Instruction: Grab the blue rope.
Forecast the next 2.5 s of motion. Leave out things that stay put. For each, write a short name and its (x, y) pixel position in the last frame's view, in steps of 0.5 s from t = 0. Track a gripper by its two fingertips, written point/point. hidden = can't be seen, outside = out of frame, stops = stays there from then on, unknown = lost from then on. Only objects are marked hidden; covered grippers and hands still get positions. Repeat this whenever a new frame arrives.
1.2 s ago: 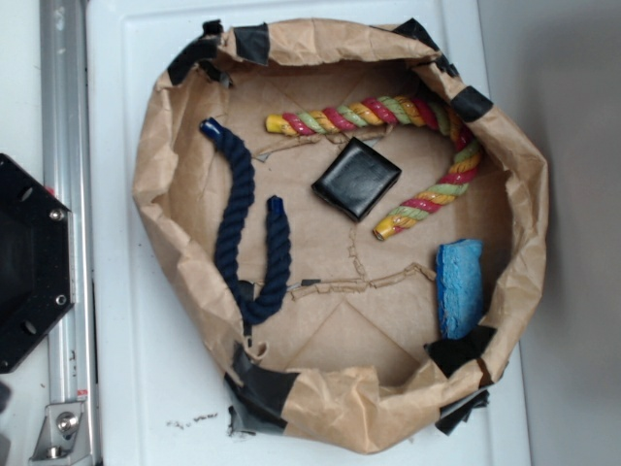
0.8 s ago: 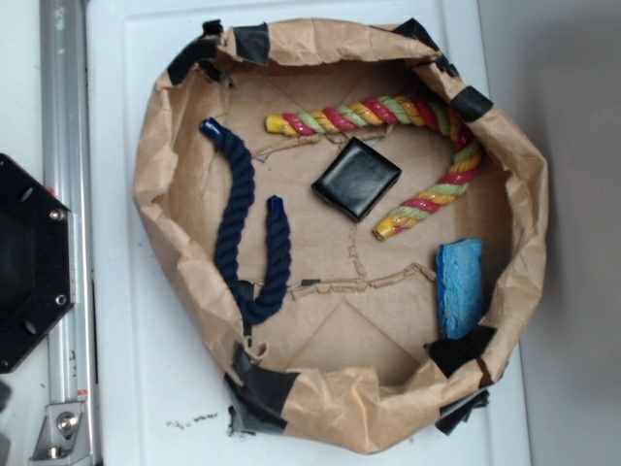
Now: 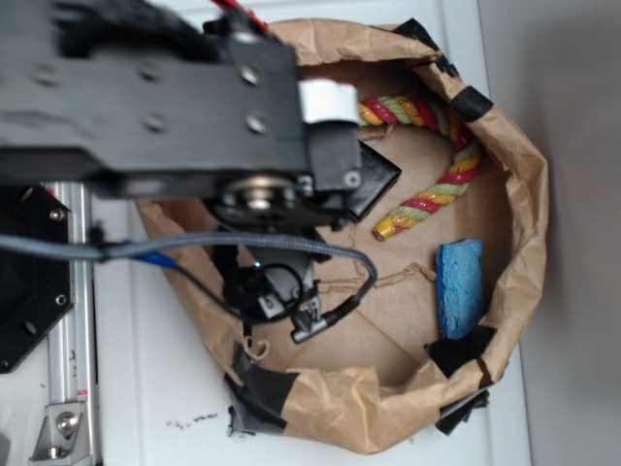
dark blue rope: (248, 229) (248, 229) (262, 231) (264, 231) (287, 197) (309, 163)
black square box: (356, 180) (356, 180) (356, 180) (356, 180) (363, 176) (371, 173)
black robot gripper: (250, 199)/(315, 225) (245, 255)/(308, 278) (261, 272)/(309, 287) (280, 274)/(314, 283) (298, 229)/(322, 247) (312, 184)/(330, 212)

